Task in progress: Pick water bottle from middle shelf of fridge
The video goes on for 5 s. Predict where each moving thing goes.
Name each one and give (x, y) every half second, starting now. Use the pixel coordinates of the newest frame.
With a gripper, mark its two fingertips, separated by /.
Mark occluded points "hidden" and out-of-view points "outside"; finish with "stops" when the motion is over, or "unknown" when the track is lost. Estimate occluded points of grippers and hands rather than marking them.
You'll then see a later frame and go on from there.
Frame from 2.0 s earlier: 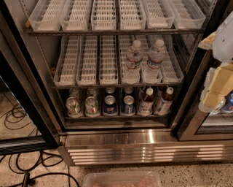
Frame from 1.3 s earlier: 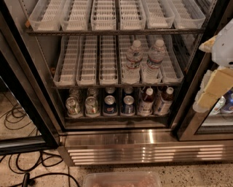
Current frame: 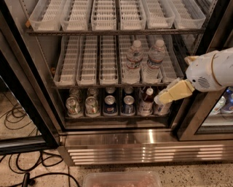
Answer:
robot gripper: (157, 100)/(186, 60) (155, 98)/(184, 57) (151, 95)/(184, 56) (148, 89)/(181, 55) (145, 81)/(174, 56) (145, 75)/(168, 58) (146, 73)/(166, 59) (146, 72)/(167, 58) (144, 70)/(165, 55) (143, 67)/(163, 54) (144, 65)/(161, 55)

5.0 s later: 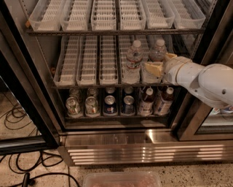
clear plastic water bottle: (155, 61) (154, 62) (154, 62) (154, 61) (156, 56) (159, 52) (163, 47) (161, 34) (167, 28) (173, 31) (171, 41)
robot gripper: (144, 65)/(161, 55) (145, 65)/(160, 56) (145, 65)/(160, 56) (146, 63)/(160, 55) (147, 59)/(163, 51) (149, 55)/(166, 47) (152, 51)/(170, 43) (150, 41)/(169, 26) (157, 33)/(175, 18) (164, 34)/(181, 20) (162, 45)/(180, 30)

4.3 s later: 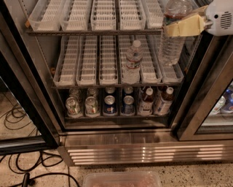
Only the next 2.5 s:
clear plastic water bottle: (174, 27) (172, 38) (170, 48) (167, 62) (163, 78) (154, 81)
robot gripper: (165, 31)/(182, 16) (163, 42)/(180, 27) (161, 53)/(178, 37) (157, 67)/(175, 51) (153, 84)/(172, 65) (145, 89)/(164, 68)

